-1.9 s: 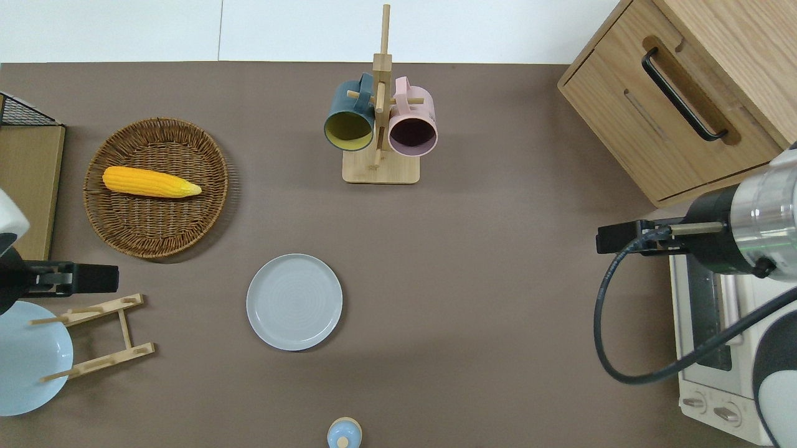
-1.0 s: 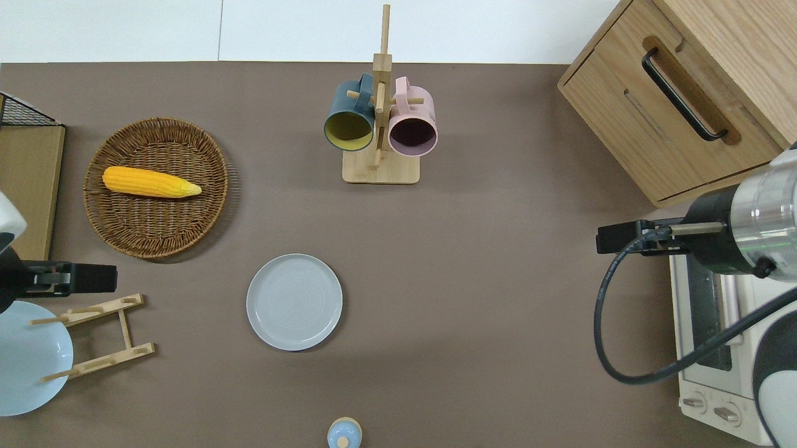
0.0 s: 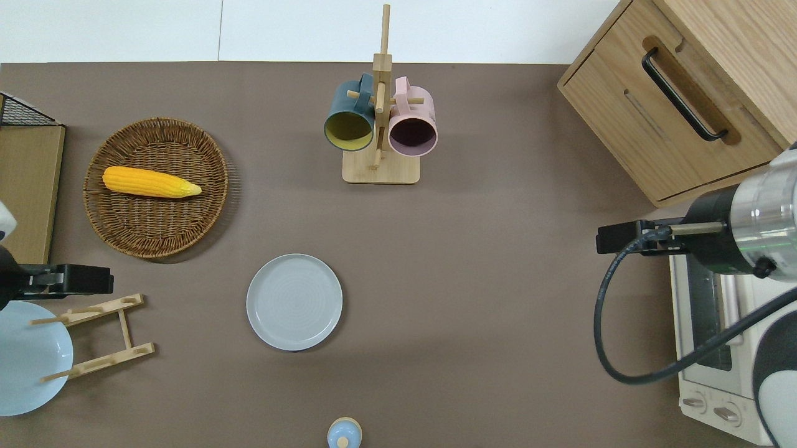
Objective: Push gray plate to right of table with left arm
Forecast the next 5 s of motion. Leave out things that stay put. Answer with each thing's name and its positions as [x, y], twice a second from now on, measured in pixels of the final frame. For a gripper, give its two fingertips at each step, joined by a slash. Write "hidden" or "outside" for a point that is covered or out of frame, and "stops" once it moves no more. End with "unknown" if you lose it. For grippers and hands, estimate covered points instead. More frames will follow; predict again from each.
robot's left gripper: [110, 285]/[36, 290] [121, 276]/[49, 281] [123, 276]/[52, 281] [145, 281]/[79, 285] [172, 283]/[113, 286] [191, 293]/[136, 296] [197, 296]/[144, 300] [220, 305]/[171, 308] [251, 316]/[208, 318] [260, 320]/[224, 321] [270, 321]/[255, 321]

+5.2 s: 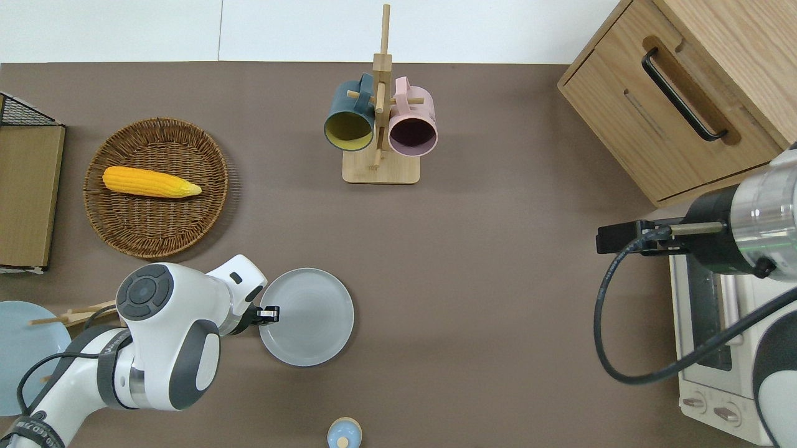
gray plate: [306, 316] [318, 316] [362, 318] [395, 317] [420, 317] [444, 320] [467, 323] [483, 318] stops
robot's left gripper: [264, 320]/[261, 320] [272, 320]/[271, 320] [320, 324]/[318, 325] [356, 325]/[354, 325] [378, 326]/[377, 326] [397, 331]/[396, 332] [425, 333]/[423, 333] [444, 328]/[442, 328] [447, 322]/[416, 325] [360, 273]/[309, 272] [254, 257]/[196, 256]

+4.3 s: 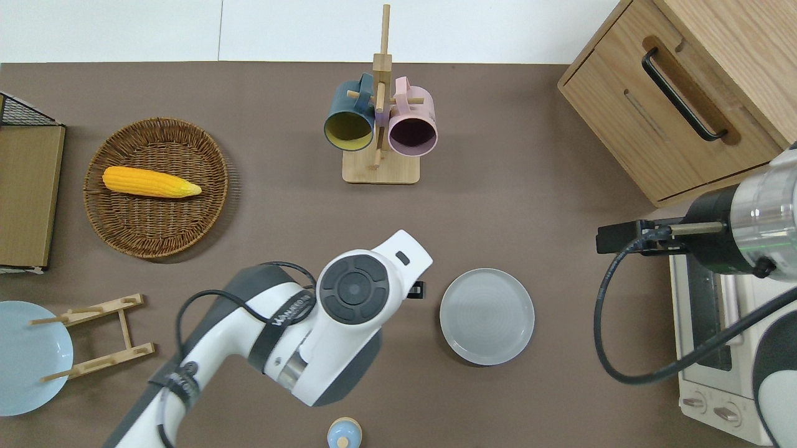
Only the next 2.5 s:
robot's left gripper: [406, 291]/[358, 290] [288, 259]/[233, 257] [218, 254]/[155, 256] [230, 255]/[167, 254] [230, 250]/[166, 250] [219, 244]/[153, 245]

